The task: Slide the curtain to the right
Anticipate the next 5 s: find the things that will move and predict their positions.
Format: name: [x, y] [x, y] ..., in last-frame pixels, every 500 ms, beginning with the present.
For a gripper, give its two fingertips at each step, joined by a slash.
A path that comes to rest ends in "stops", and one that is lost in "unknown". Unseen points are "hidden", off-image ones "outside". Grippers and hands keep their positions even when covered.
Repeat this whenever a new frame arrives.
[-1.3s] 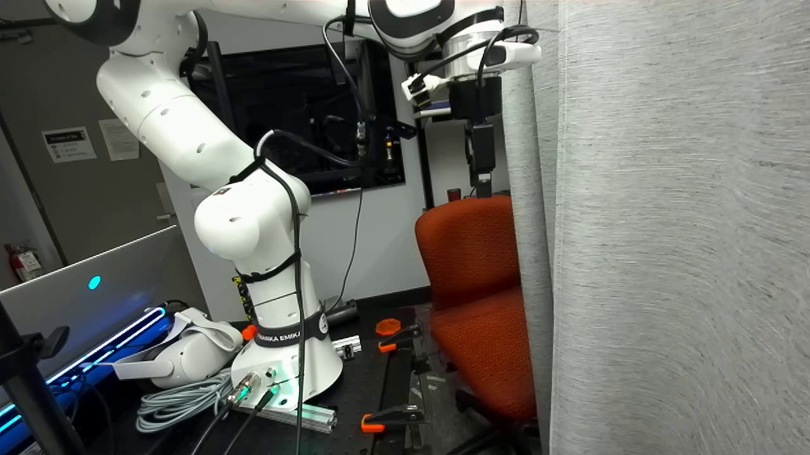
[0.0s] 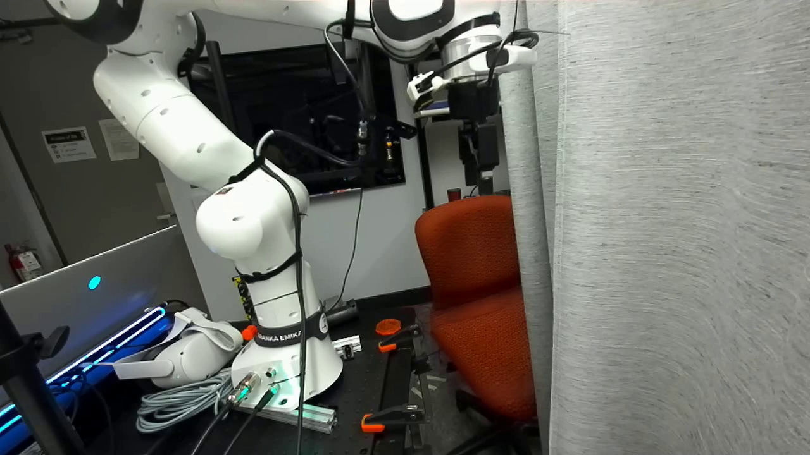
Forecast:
gripper: [486, 193]/[473, 186] [479, 191]/[456, 188] [470, 189]/[443, 188] [471, 189]/[442, 188] [485, 181]/[455, 181] [513, 159]/[484, 162] [534, 122]/[504, 128] [539, 80]/[510, 88] [538, 34]/[508, 46] [538, 30]/[516, 39] [553, 27]/[549, 29]

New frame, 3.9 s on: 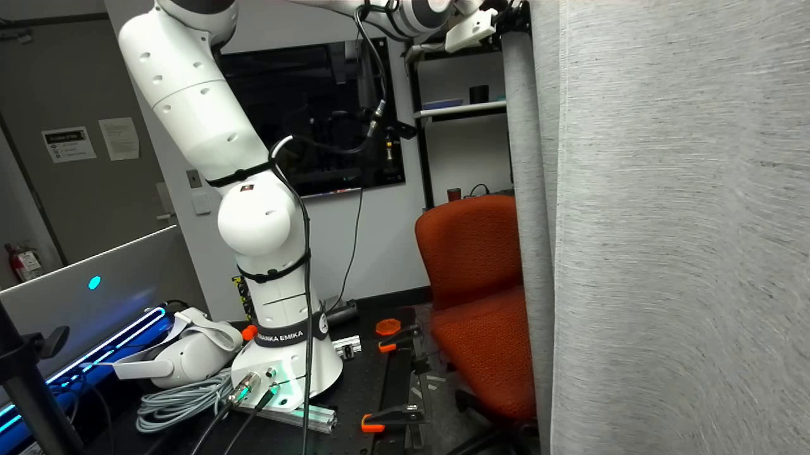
grey fabric curtain: [664, 225] [666, 225] [670, 226] [680, 228] [693, 233] [703, 235] [711, 235] [719, 235] [759, 252] [792, 294] [776, 316]
gripper: [538, 39]/[509, 50] [537, 29]/[514, 39] [550, 29]/[543, 31] outside outside outside outside outside outside outside outside

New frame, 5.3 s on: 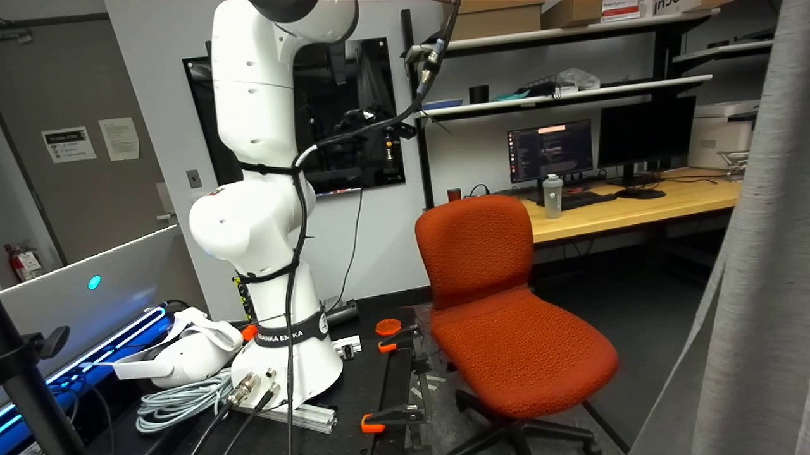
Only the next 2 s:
grey fabric curtain: [759, 278] [726, 243] [701, 234] stops
gripper: outside [697, 6]/[662, 15] [601, 59]/[574, 65] [564, 78]/[541, 83] [564, 78]/[540, 83]

